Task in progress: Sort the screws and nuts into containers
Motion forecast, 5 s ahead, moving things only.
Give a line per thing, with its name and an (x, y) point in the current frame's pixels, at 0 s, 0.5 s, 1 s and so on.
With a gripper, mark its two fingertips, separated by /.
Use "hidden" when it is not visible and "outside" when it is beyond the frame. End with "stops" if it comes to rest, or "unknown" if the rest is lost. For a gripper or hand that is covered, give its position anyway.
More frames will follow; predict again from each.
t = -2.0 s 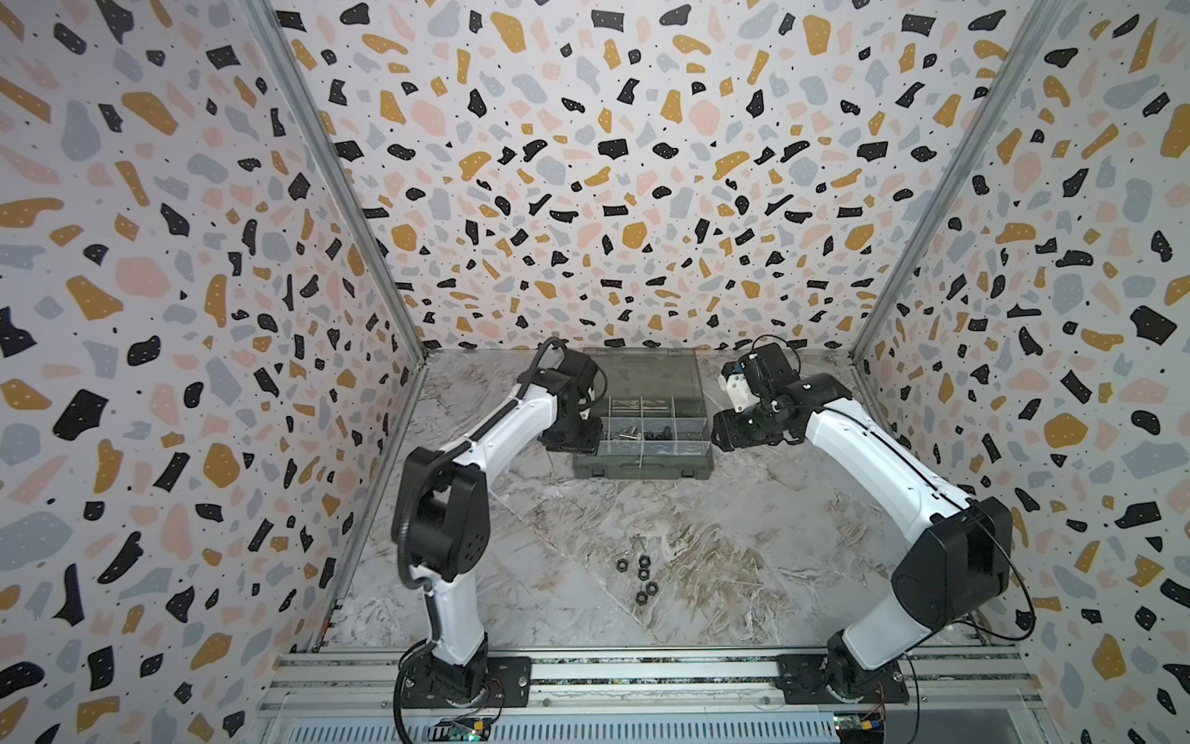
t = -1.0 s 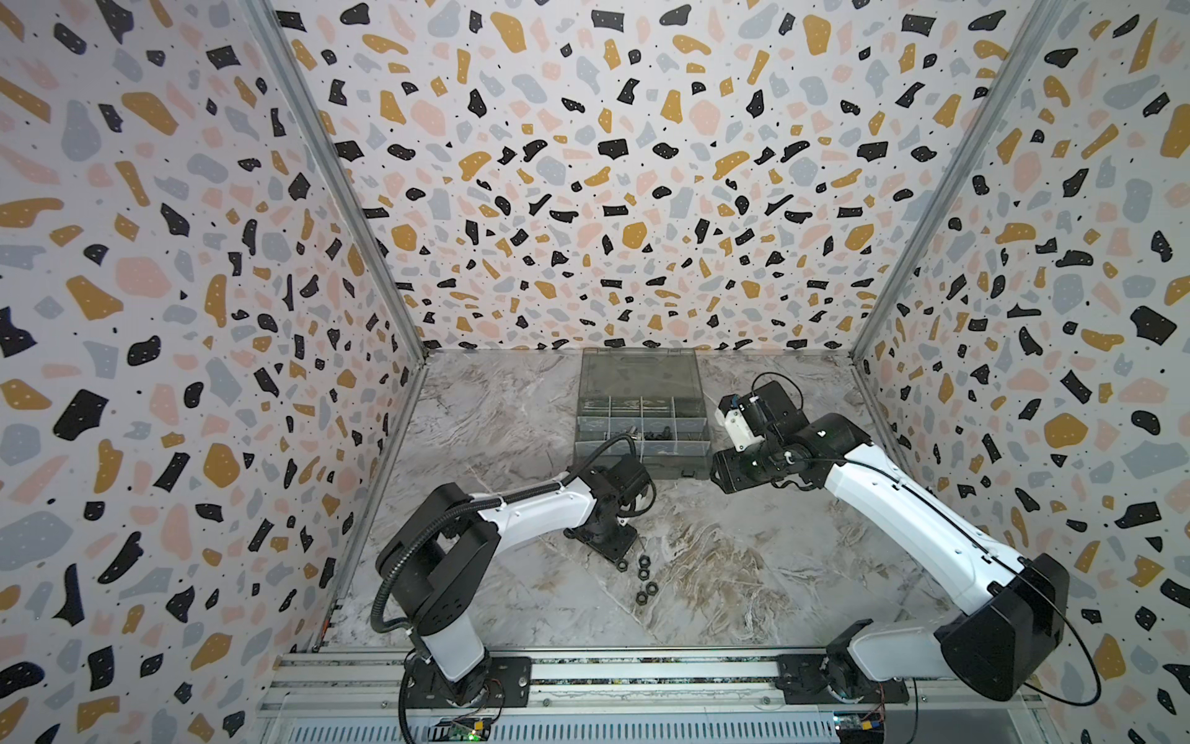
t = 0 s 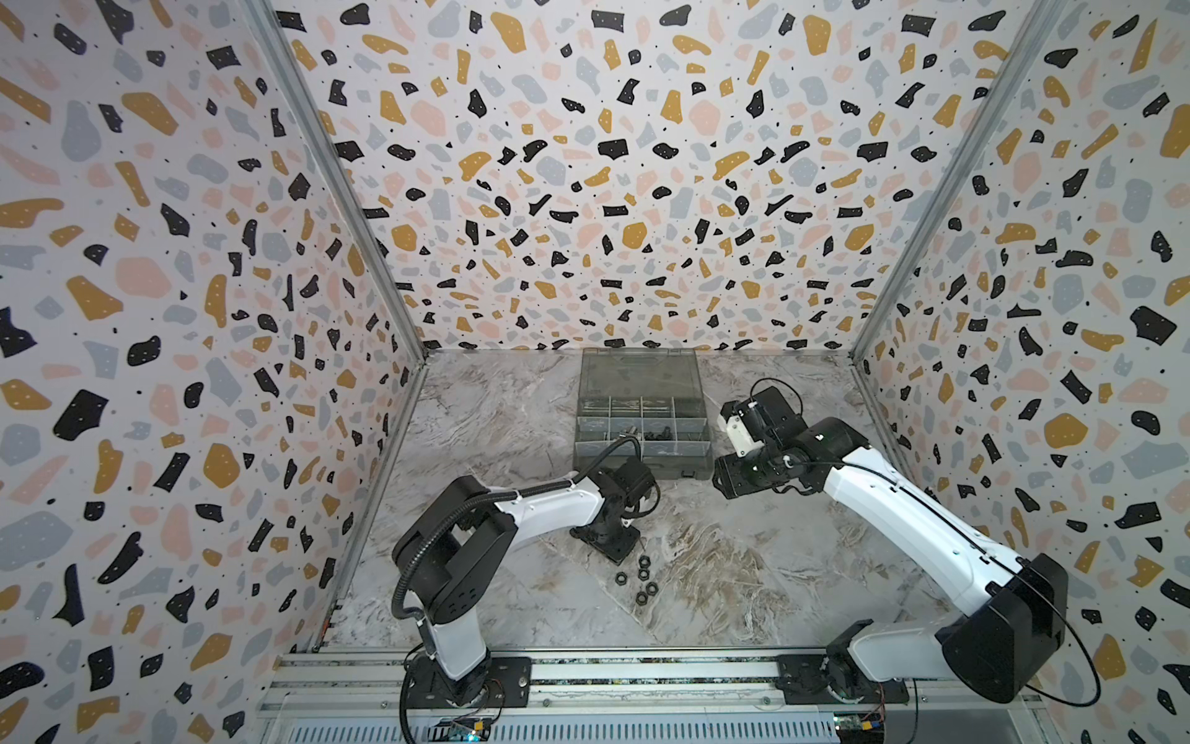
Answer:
robot's left gripper: (605, 545)/(624, 559) (617, 554)/(618, 554) (615, 540)/(616, 540) (609, 441)/(610, 441) (606, 423)/(607, 423) (592, 428)/(606, 431) (575, 412)/(601, 417) (517, 452)/(562, 455) (494, 464)/(547, 464) (493, 474)/(546, 475) (494, 475)/(547, 476)
robot's right gripper: (714, 483)/(740, 476) (716, 484)/(742, 477) (716, 484)/(742, 477) (718, 475)/(744, 468) (725, 466)/(752, 460) (721, 459)/(748, 453) (693, 473)/(717, 464) (654, 511)/(667, 504) (636, 540)/(645, 533) stops

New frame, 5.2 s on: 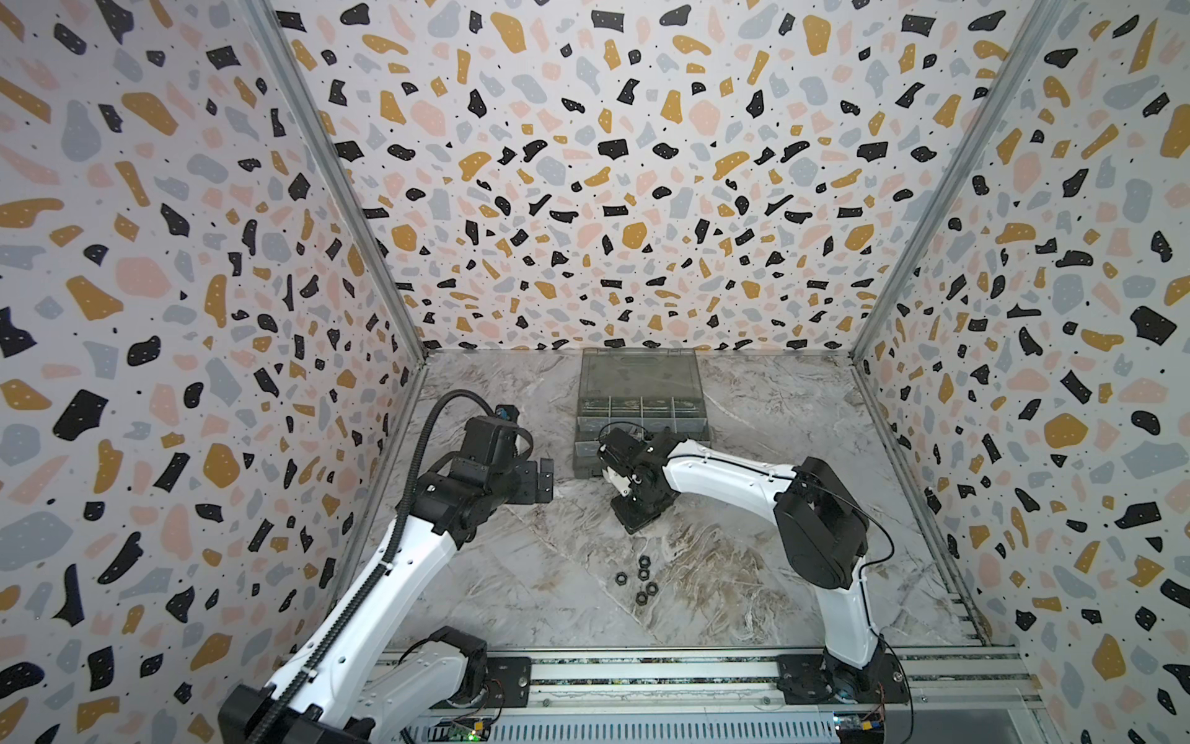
robot's left gripper: (496, 471)/(549, 472) (516, 444)/(566, 445) (540, 422)/(587, 423) (553, 414)/(597, 416) (555, 416)/(599, 418) (565, 422)/(607, 423) (588, 451)/(632, 460) (570, 467)/(615, 475) (563, 472)/(609, 482) stops
robot's right gripper: (633, 523)/(634, 523) (660, 457)/(661, 457) (685, 420)/(686, 420) (686, 426)/(689, 425) (681, 431)/(698, 427) (700, 481)/(718, 476) (704, 529)/(721, 524) (682, 565)/(702, 557) (678, 581)/(699, 569) stops

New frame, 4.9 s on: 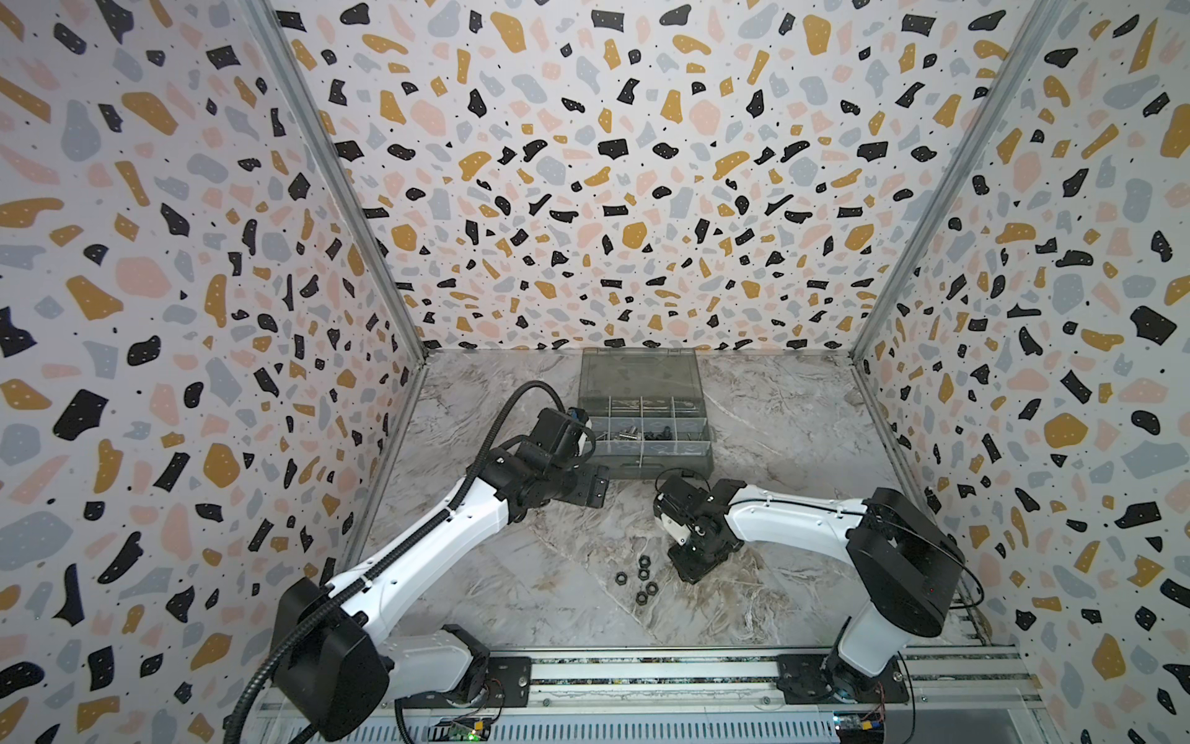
robot's left gripper: (560, 474)/(606, 484) (559, 473)/(605, 483) (545, 464)/(592, 473) (543, 443)/(588, 450) (551, 446)/(595, 453) (553, 476)/(595, 479) stops
robot's right gripper: (682, 579)/(696, 568) (678, 565)/(692, 554) (671, 502)/(685, 494) (673, 451)/(683, 447) (694, 503)/(706, 498) (700, 593)/(706, 590) (693, 629)/(700, 626) (709, 643)/(717, 640) (704, 642)/(712, 639) (707, 643)/(707, 643) (701, 586)/(702, 586)

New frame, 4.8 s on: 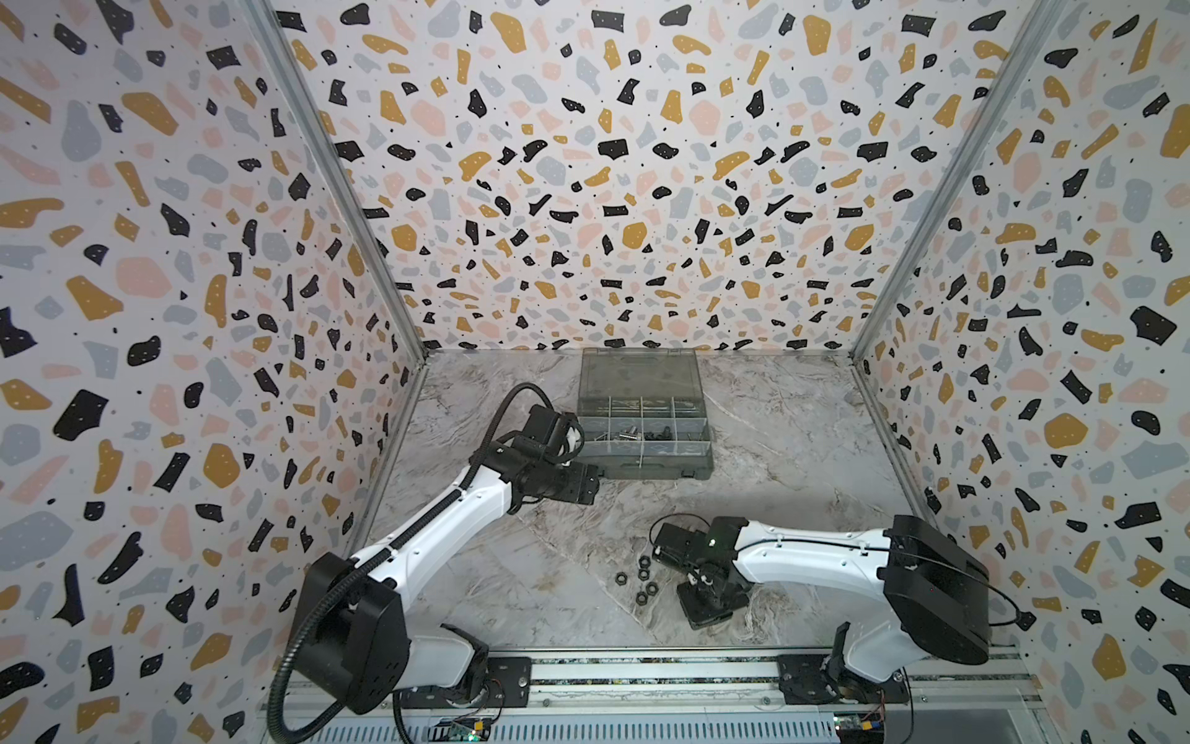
robot's left gripper: (555, 482)/(598, 487) (550, 474)/(593, 481) (539, 460)/(583, 465) (541, 439)/(588, 446) (538, 432)/(584, 440) (541, 438)/(587, 445) (594, 505)/(631, 523) (620, 543)/(651, 561) (631, 546)/(654, 558) (635, 552)/(653, 562) (636, 559)/(650, 566)
robot's right gripper: (706, 620)/(707, 620) (700, 540)/(701, 540) (694, 451)/(695, 451) (687, 416)/(687, 416) (689, 427)/(689, 427) (685, 435)/(700, 431) (713, 473)/(733, 469) (735, 512)/(758, 508) (742, 516)/(765, 512) stops

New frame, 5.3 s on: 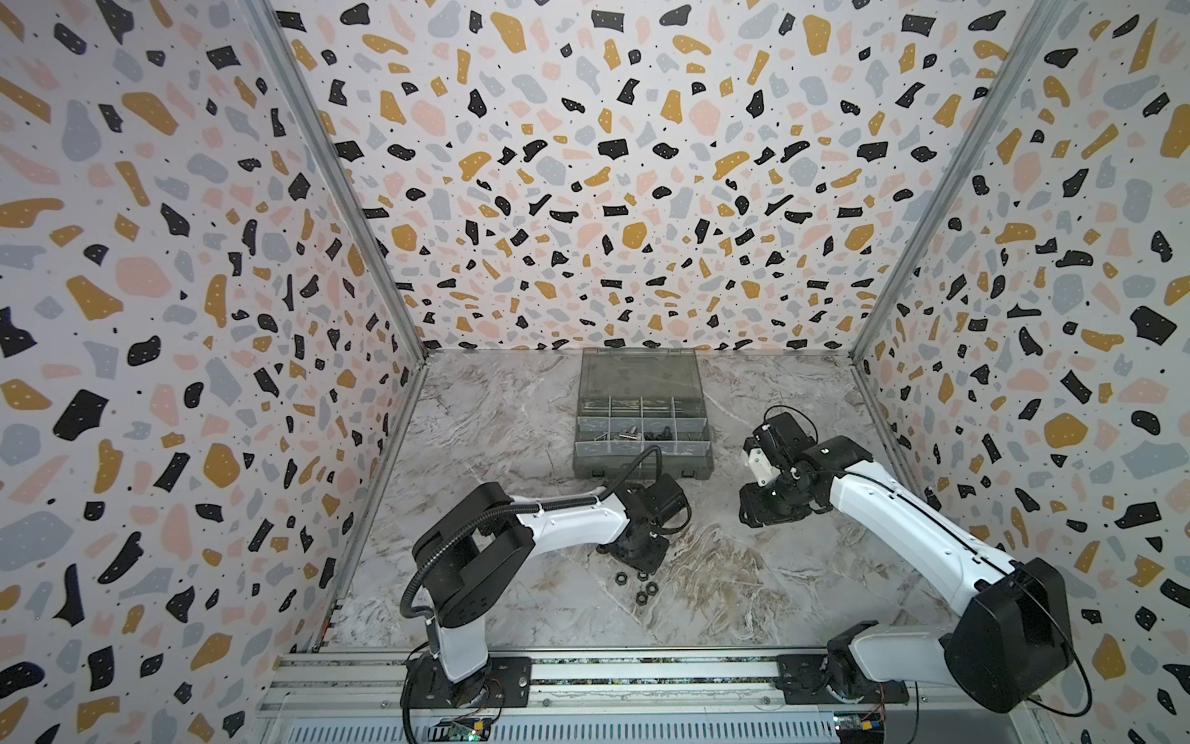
robot's left gripper: (638, 559)/(647, 564) (642, 500)/(649, 504) (641, 437)/(649, 440) (631, 450)/(638, 453) (615, 455)/(622, 457) (612, 463)/(619, 465) (603, 459)/(622, 466) (595, 473)/(616, 479) (610, 551)/(629, 563) (616, 569)/(632, 580) (618, 575)/(626, 581)
robot's right gripper: (741, 519)/(765, 515) (745, 500)/(769, 498) (749, 490)/(773, 487) (746, 482)/(770, 480) (740, 473)/(763, 471) (739, 473)/(762, 470) (739, 473)/(762, 470) (735, 474)/(758, 471) (725, 498)/(748, 494) (730, 501)/(753, 497) (734, 505)/(757, 500)

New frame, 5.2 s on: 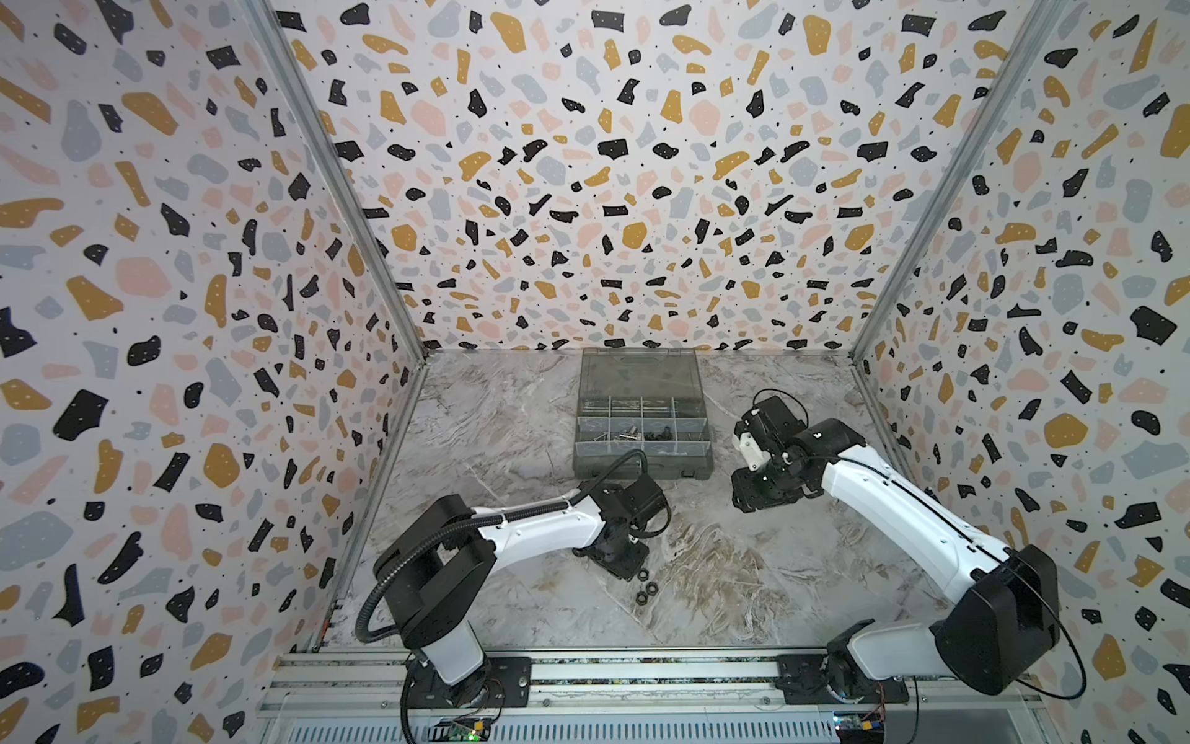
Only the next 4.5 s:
robot's left gripper: (617, 564)/(625, 569) (607, 446)/(614, 449) (606, 455)/(614, 458) (597, 457)/(622, 465) (617, 544)/(636, 556) (639, 565)/(657, 576) (640, 570)/(654, 579) (642, 570)/(649, 575) (627, 473)/(634, 477) (611, 444)/(619, 447)
robot's right gripper: (734, 503)/(757, 498) (734, 493)/(757, 489) (742, 488)/(766, 485) (742, 489)/(766, 485) (741, 496)/(765, 493) (750, 511)/(774, 508) (754, 515)/(779, 511) (755, 514)/(780, 511) (753, 501)/(778, 499) (750, 492)/(775, 489)

